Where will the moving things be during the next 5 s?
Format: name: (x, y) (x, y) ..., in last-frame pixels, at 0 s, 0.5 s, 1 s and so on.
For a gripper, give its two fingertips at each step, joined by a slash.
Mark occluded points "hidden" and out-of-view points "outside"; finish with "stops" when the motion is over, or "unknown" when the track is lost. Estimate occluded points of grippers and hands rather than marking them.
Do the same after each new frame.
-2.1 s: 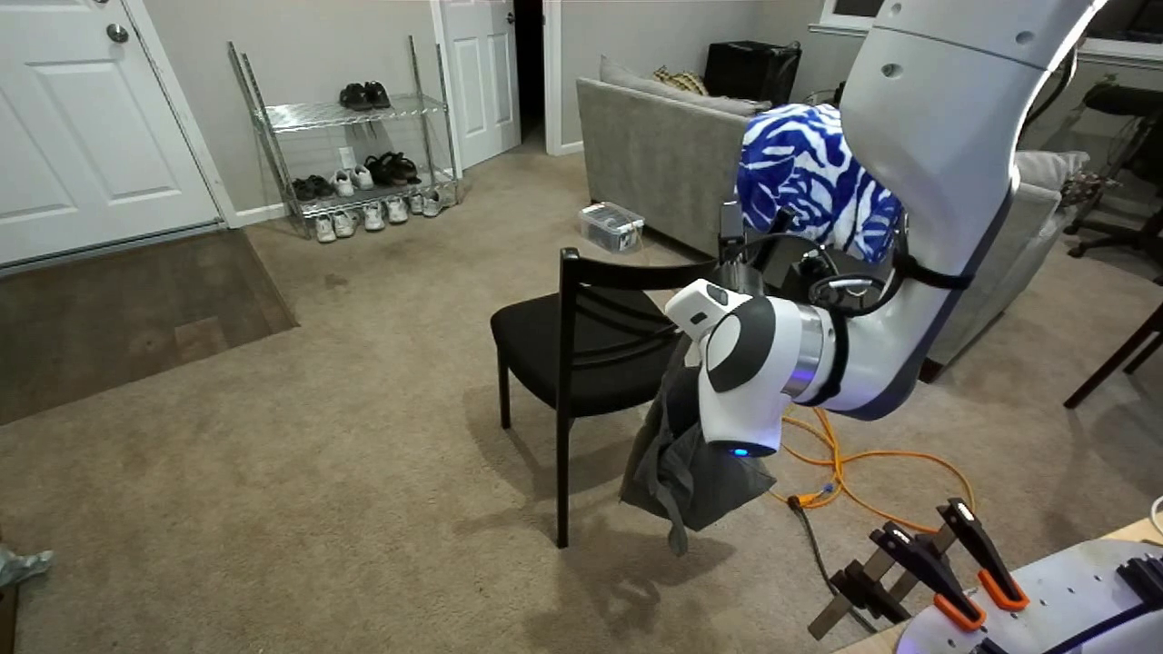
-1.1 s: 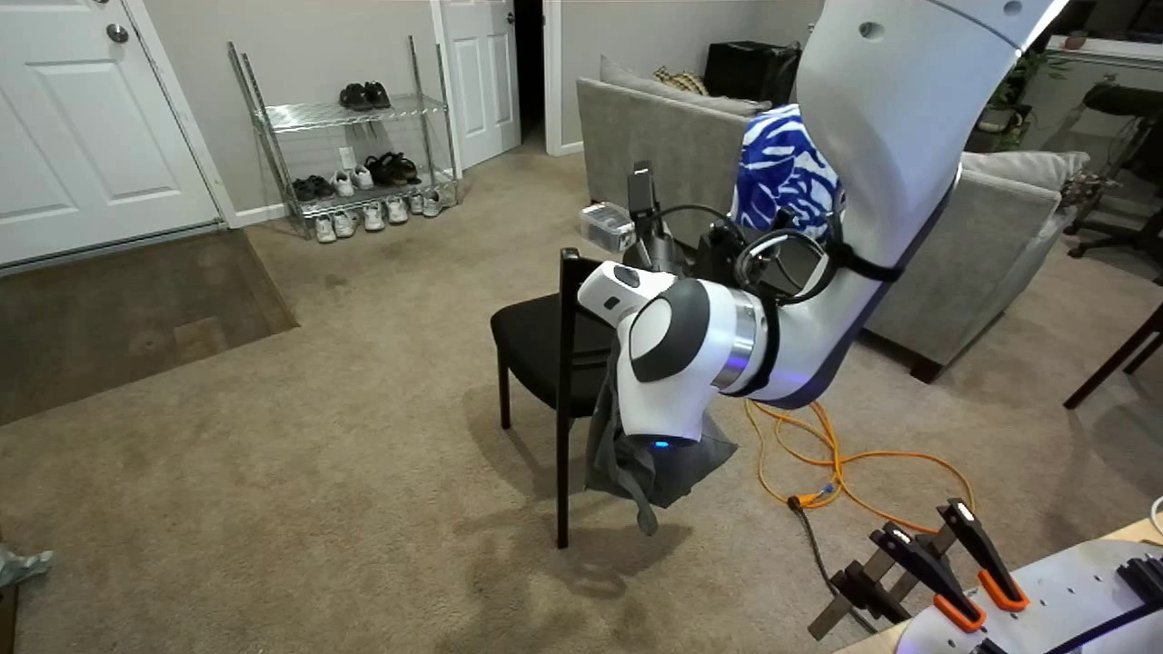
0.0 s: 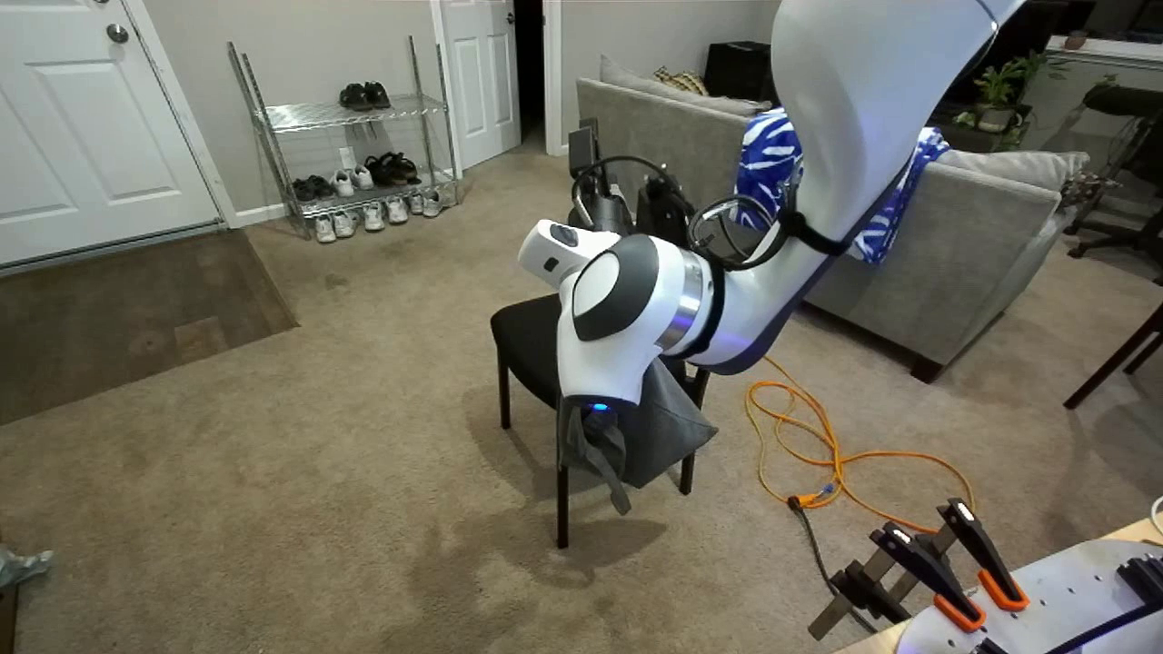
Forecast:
gray tote bag: (623, 392) (576, 411) (579, 395) (585, 392) (591, 394) (595, 397) (581, 404) (578, 407) (582, 404) (586, 402) (579, 394)
gripper: (587, 121)/(605, 172) (556, 112)/(578, 164) (543, 102)/(566, 155) (596, 93)/(611, 146) (625, 115)/(635, 166) (652, 145)/(645, 197) (671, 170)/(652, 221) (669, 197)/(646, 244) (675, 213)/(650, 252) (666, 204)/(642, 239) (659, 169)/(633, 202)

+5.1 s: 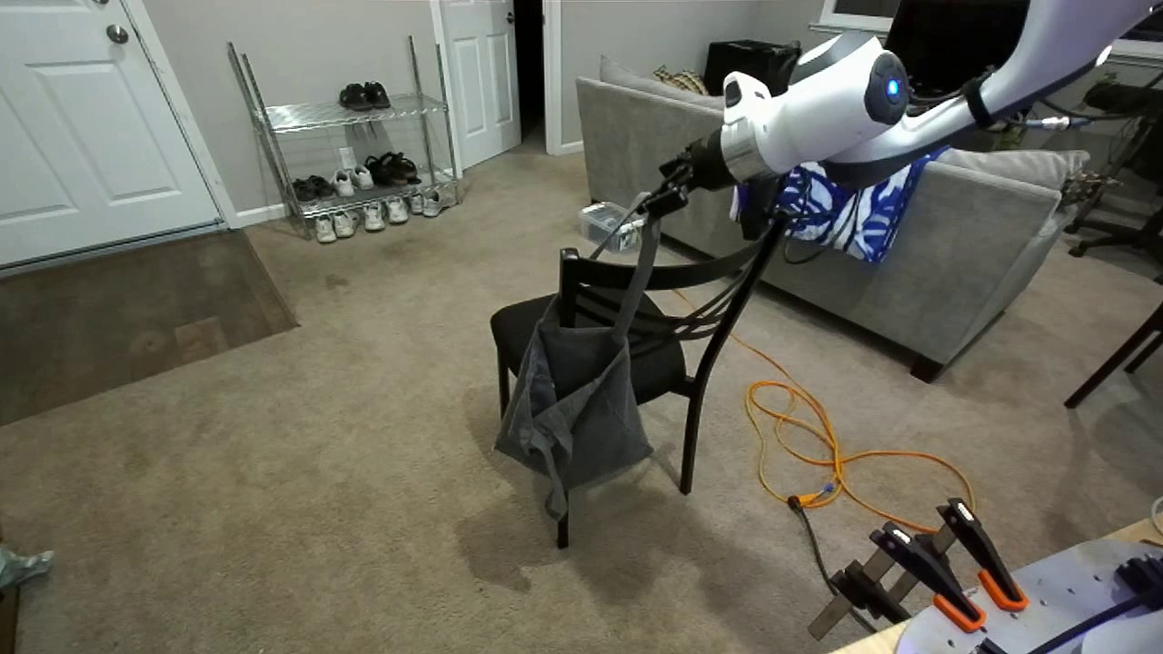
gripper: (662, 173)/(637, 206) (670, 198)/(649, 232) (673, 188)/(653, 225) (685, 193)/(664, 233) (690, 208)/(665, 245) (699, 207)/(669, 238) (709, 201)/(677, 229) (719, 204)/(688, 225) (714, 194)/(684, 214) stops

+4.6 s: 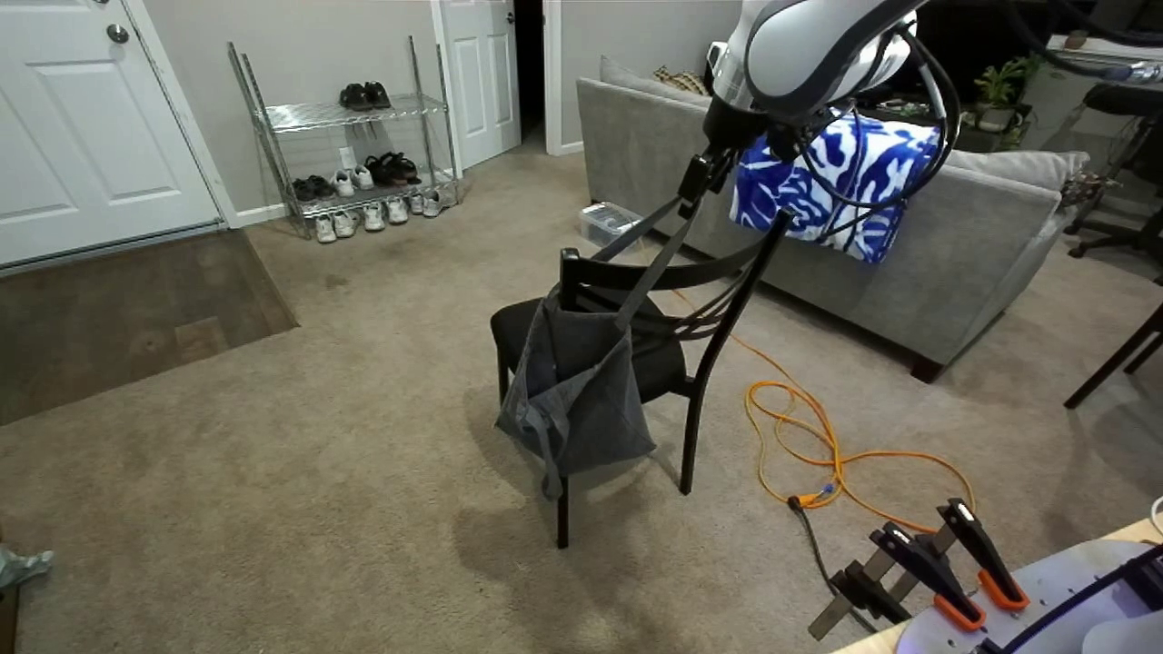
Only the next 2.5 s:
gray tote bag: (580, 380) (581, 380) (581, 380) (584, 390) (586, 406) (588, 422)
gripper: (712, 192)/(685, 216) (714, 191)/(687, 216) (714, 191)/(687, 216) (709, 196)/(682, 220) (655, 216)/(638, 227) (655, 202)/(659, 193)

